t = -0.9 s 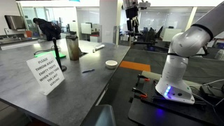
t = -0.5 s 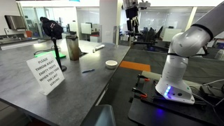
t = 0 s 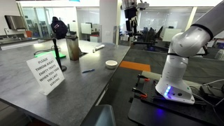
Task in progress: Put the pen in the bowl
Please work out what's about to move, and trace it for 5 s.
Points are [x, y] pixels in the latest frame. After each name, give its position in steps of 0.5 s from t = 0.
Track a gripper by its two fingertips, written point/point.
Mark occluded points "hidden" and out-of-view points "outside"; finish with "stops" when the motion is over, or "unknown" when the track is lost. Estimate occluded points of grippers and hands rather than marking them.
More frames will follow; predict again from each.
blue pen: [88, 71] [88, 71] [88, 71] [88, 71] [88, 71] [88, 71] [88, 71] [88, 71] [88, 71] [88, 70] [92, 66]
gripper: [135, 33]/[131, 37] [118, 37]/[117, 41] [106, 45]/[108, 49] [101, 49]/[105, 52] [101, 50]/[104, 54] [94, 59]/[98, 63] [89, 64]/[93, 67] [87, 68]/[90, 71] [86, 71]/[87, 72] [86, 71]/[86, 71] [89, 66]/[89, 66]

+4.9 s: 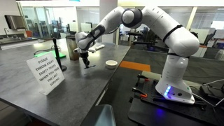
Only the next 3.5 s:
blue pen: [90, 67] [97, 63] [103, 63] [106, 62] [109, 61] [111, 59] [112, 60] [111, 64]
gripper: [87, 68]/[88, 68] [95, 63]/[96, 63] [101, 63]/[101, 63] [104, 64]/[104, 64] [105, 60]/[105, 60] [109, 59]/[110, 60] [110, 60]/[110, 61] [109, 58]/[110, 60]

